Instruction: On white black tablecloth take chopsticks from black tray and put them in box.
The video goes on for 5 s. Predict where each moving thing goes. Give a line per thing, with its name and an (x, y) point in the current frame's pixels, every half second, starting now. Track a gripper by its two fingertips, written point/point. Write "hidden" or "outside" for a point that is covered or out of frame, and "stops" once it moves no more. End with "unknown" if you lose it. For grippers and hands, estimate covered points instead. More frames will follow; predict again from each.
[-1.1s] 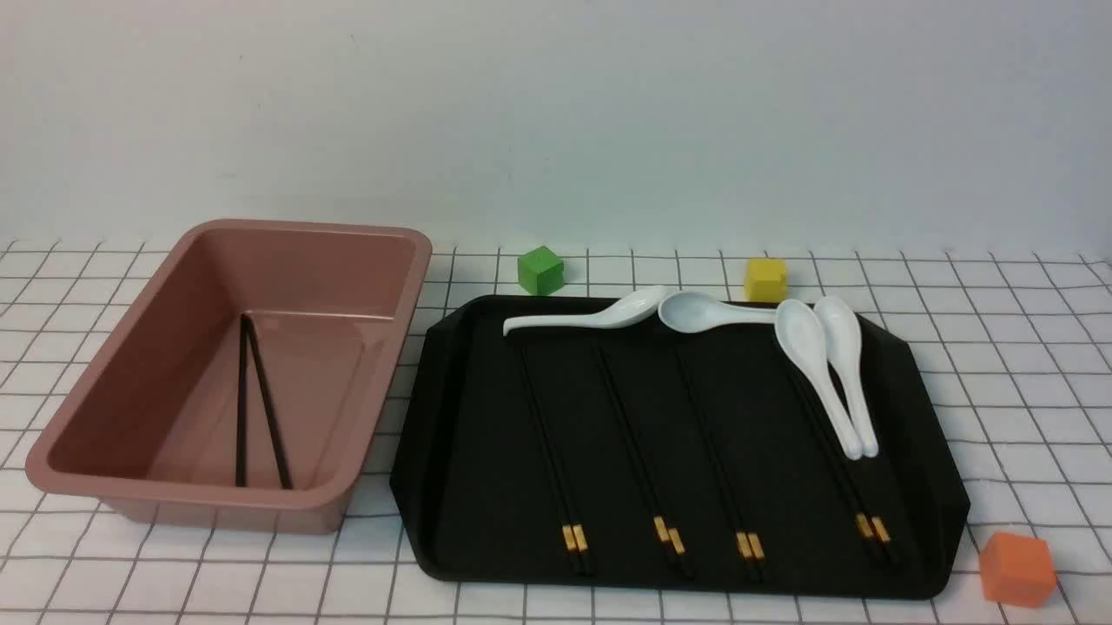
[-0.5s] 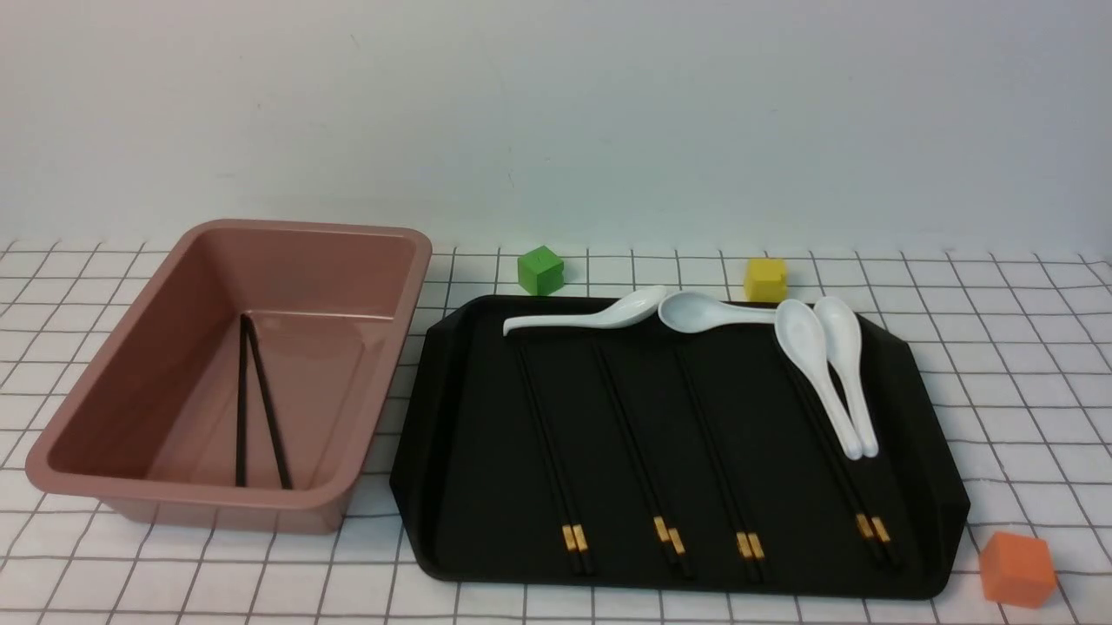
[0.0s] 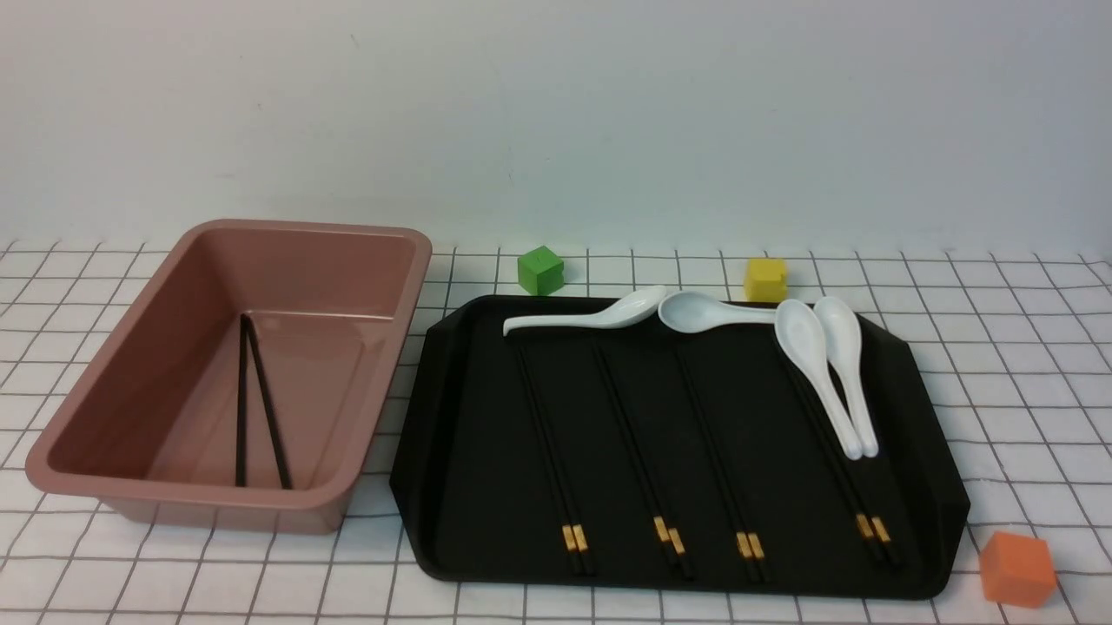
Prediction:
black chopstick with gold band: (547, 457) (547, 457) (547, 457) (547, 457) (547, 457) (547, 457) (547, 457) (486, 435) (333, 381) (288, 404) (295, 405)
black chopstick with gold band: (554, 457) (554, 457) (554, 457) (554, 457) (554, 457) (554, 457) (554, 457) (494, 435) (342, 382) (325, 406) (326, 406)
robot's left gripper: outside outside outside (161, 488)/(161, 488) (353, 615)/(353, 615) (507, 500)/(554, 484) (544, 490)/(586, 475) (568, 494)/(583, 488) (283, 286)/(304, 284) (262, 397)/(307, 397) (191, 385)/(191, 385)

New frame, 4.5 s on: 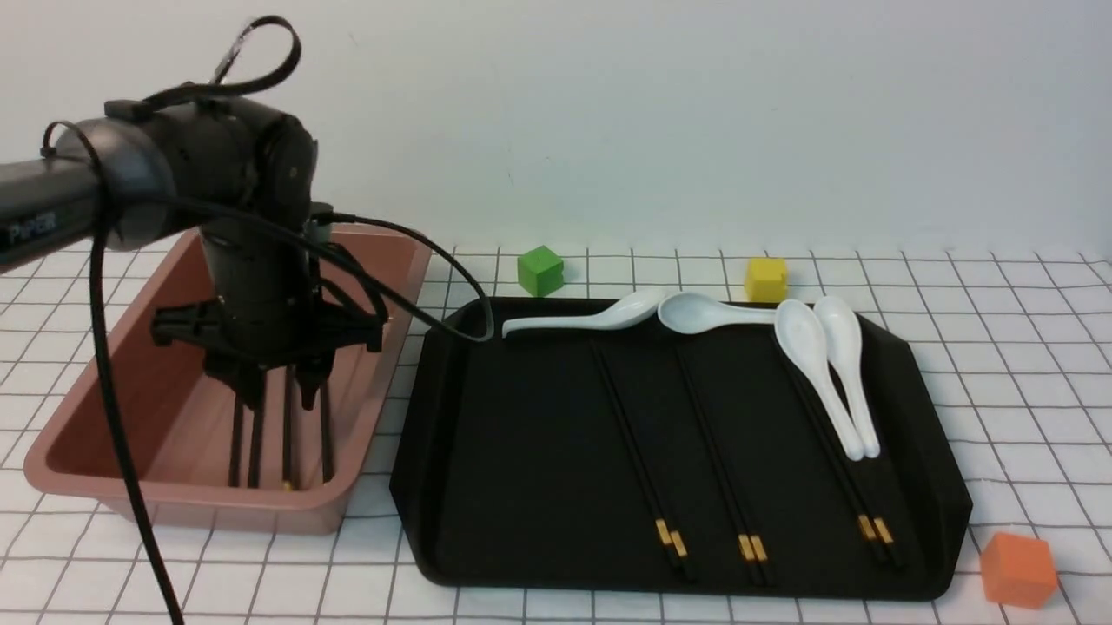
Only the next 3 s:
robot's left gripper: (262, 397)/(307, 397) (191, 385)/(191, 385) (166, 574)/(166, 574) (142, 570)/(142, 570) outside outside outside

